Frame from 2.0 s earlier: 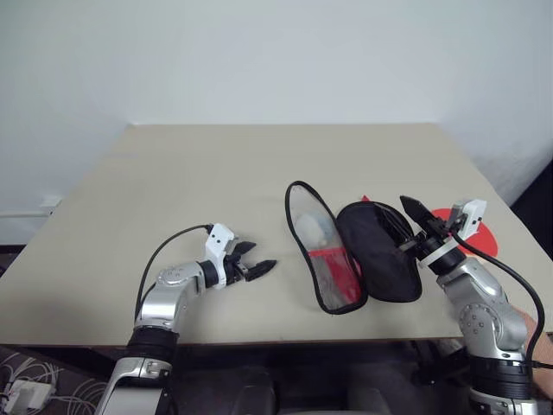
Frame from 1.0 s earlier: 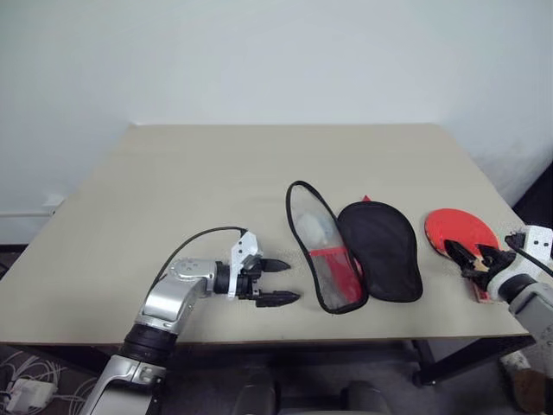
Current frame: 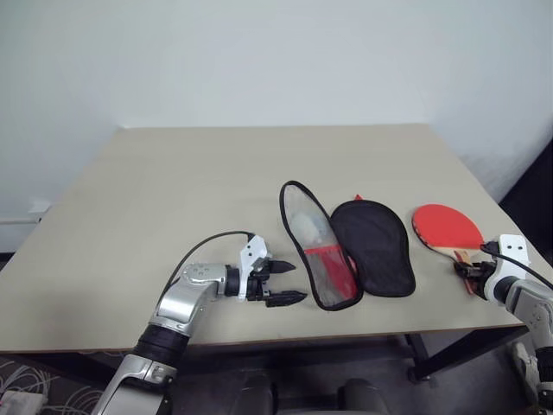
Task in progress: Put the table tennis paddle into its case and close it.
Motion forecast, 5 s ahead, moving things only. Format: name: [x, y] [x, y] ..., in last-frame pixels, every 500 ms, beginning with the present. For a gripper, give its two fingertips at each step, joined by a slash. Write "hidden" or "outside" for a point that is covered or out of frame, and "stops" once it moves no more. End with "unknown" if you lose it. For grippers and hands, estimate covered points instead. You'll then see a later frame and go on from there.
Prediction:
red table tennis paddle: [451, 240] [432, 235] [400, 234] [380, 234] [375, 237] [373, 239] [373, 239] [373, 239] [375, 239] [379, 241] [382, 241]
red and black paddle case: [347, 247] [347, 248] [346, 249] [344, 251] [344, 252] [348, 252] [359, 251] [370, 250] [376, 250] [380, 251] [382, 251]
left gripper: [307, 296]/[296, 267] [310, 295]/[300, 266] [314, 295]/[303, 264] [315, 295]/[305, 264] [317, 294]/[306, 264] [325, 291]/[313, 263] [343, 282]/[328, 258] [361, 274]/[343, 253] [368, 267]/[353, 257] [377, 259]/[370, 260] [373, 259]/[367, 262]
right gripper: [455, 265]/[468, 265] [433, 261]/[446, 260] [403, 262]/[415, 257] [385, 267]/[398, 256] [381, 269]/[394, 258] [389, 259]/[406, 250] [411, 234]/[437, 230] [434, 210]/[468, 210] [444, 203]/[481, 209] [449, 206]/[485, 215] [456, 209]/[493, 219]

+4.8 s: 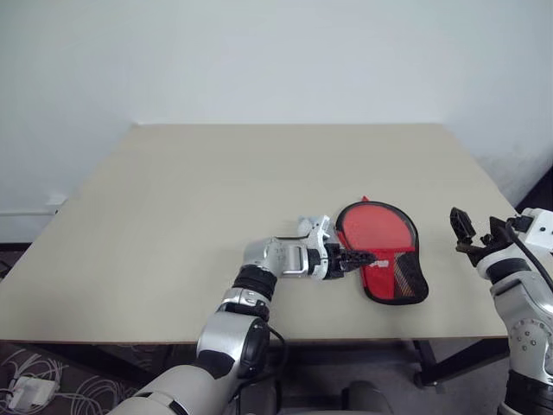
red table tennis paddle: [381, 241] [383, 240] [366, 266] [355, 282] [352, 284] [354, 284] [356, 284] [356, 284] [354, 283] [352, 282] [350, 282]
red and black paddle case: [382, 252] [383, 251] [366, 276] [354, 293] [352, 295] [355, 296] [357, 297] [357, 297] [355, 295] [352, 293] [349, 293]
blue and white plush keychain: [316, 232] [315, 232] [304, 239] [292, 244] [290, 244] [293, 243] [296, 242] [296, 242] [293, 242] [289, 241] hidden
left gripper: [377, 258]/[370, 261] [366, 260]/[363, 263] [343, 289]/[338, 289] [325, 305]/[320, 304] [319, 302]/[315, 301] [325, 289]/[321, 278] [361, 287]/[351, 267] [371, 280]/[356, 259] [355, 266]/[339, 249] [338, 254]/[325, 244] [327, 249]/[315, 240]
right gripper: [453, 207]/[490, 217] [461, 212]/[499, 223] [456, 216]/[494, 227] [449, 221]/[487, 231] [444, 218]/[482, 227] [436, 210]/[473, 216] stops

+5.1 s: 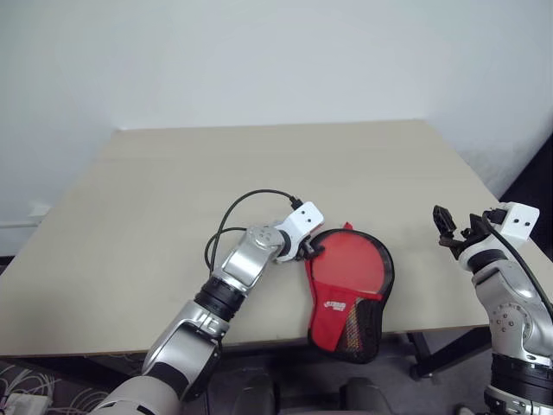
red table tennis paddle: [349, 282] [335, 281] [335, 281] [335, 281] [334, 281] [338, 282] [341, 283] [341, 282] [341, 280] [345, 280] [351, 281]
red and black paddle case: [348, 293] [334, 292] [333, 292] [332, 292] [331, 291] [334, 292] [338, 292] [338, 292] [338, 290] [341, 289] [346, 290]
blue and white plush keychain: hidden hidden hidden hidden [282, 238] [286, 237] [289, 237] [289, 235] [309, 214] [355, 207] [406, 222]
left gripper: [325, 248]/[314, 239] [313, 244]/[302, 237] [316, 261]/[307, 246] [320, 278]/[312, 256] [321, 291]/[314, 264] [326, 290]/[318, 263] [330, 290]/[321, 262] [331, 289]/[321, 261] [332, 287]/[321, 260] [334, 285]/[323, 259] [336, 287]/[326, 260]
right gripper: [435, 206]/[470, 214] [435, 205]/[471, 214] [419, 199]/[453, 204] [402, 193]/[436, 195] [374, 183]/[405, 181] [326, 200]/[349, 197] [278, 217]/[294, 213] [278, 233]/[285, 231] [304, 211]/[309, 208] [351, 203]/[355, 200] [404, 225]/[409, 220]

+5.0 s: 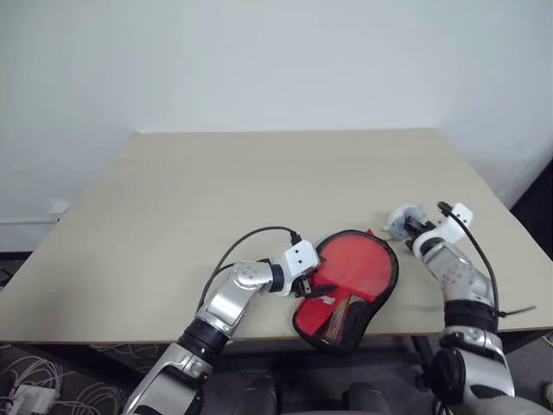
red table tennis paddle: [351, 281] [359, 285] [361, 289] [363, 293] [363, 295] [364, 294] [367, 288] [371, 289] stops
red and black paddle case: [346, 290] [354, 292] [356, 296] [358, 300] [358, 302] [358, 301] [361, 294] [365, 295] stops
blue and white plush keychain: [406, 222] [446, 249] [443, 271] [440, 293] [437, 303] [436, 303] [442, 297] [446, 306] [444, 316] [422, 332] [388, 354]
left gripper: [336, 287]/[326, 260] [340, 289]/[329, 261] [341, 292]/[331, 264] [343, 295]/[333, 266] [343, 295]/[334, 267] [343, 293]/[334, 266] [343, 286]/[334, 261] [348, 287]/[338, 262] stops
right gripper: [404, 225]/[409, 220] [445, 252]/[451, 248] [440, 274]/[447, 271] [435, 296]/[442, 294] [423, 300]/[438, 305] [419, 288]/[444, 299] [448, 271]/[484, 272] [430, 292]/[448, 291] [423, 309]/[433, 306] [402, 327]/[412, 322] [368, 353]/[378, 344]

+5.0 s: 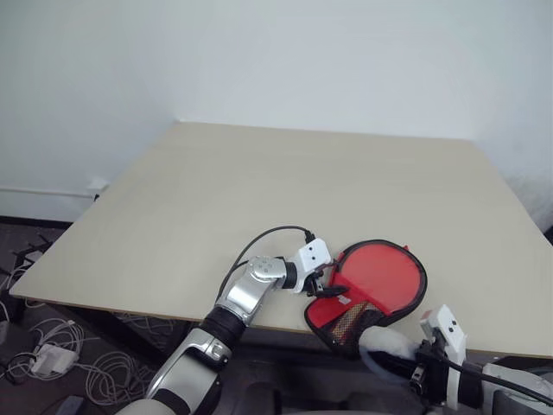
red table tennis paddle: [372, 289] [372, 289] [372, 289] [370, 288] [368, 288] [369, 280] [371, 269] [373, 257] [395, 245] [412, 237] [410, 236]
red and black paddle case: [366, 296] [366, 296] [366, 296] [365, 295] [363, 294] [364, 287] [366, 276] [368, 264] [388, 248] [403, 237] [401, 236]
blue and white plush keychain: [388, 354] [378, 364] [369, 369] [362, 369] [356, 368] [358, 355] [356, 353] [355, 351] [358, 310] [354, 277] [354, 278]
left gripper: [349, 289]/[339, 263] [349, 289]/[338, 262] [347, 287]/[336, 261] [342, 285]/[331, 261] [336, 283]/[327, 261] [328, 280]/[319, 258] [324, 275]/[314, 254] [319, 270]/[309, 249] [319, 269]/[309, 249] [322, 267]/[311, 249] [315, 259]/[303, 241]
right gripper: [368, 353]/[378, 344] [360, 368]/[374, 350] [366, 360]/[387, 332] [377, 312]/[400, 298] [388, 264]/[412, 264] [398, 248]/[420, 249] [405, 240]/[420, 239] [413, 232]/[421, 229] [436, 228]/[443, 224] [450, 227]/[457, 221] [432, 236]/[441, 223]

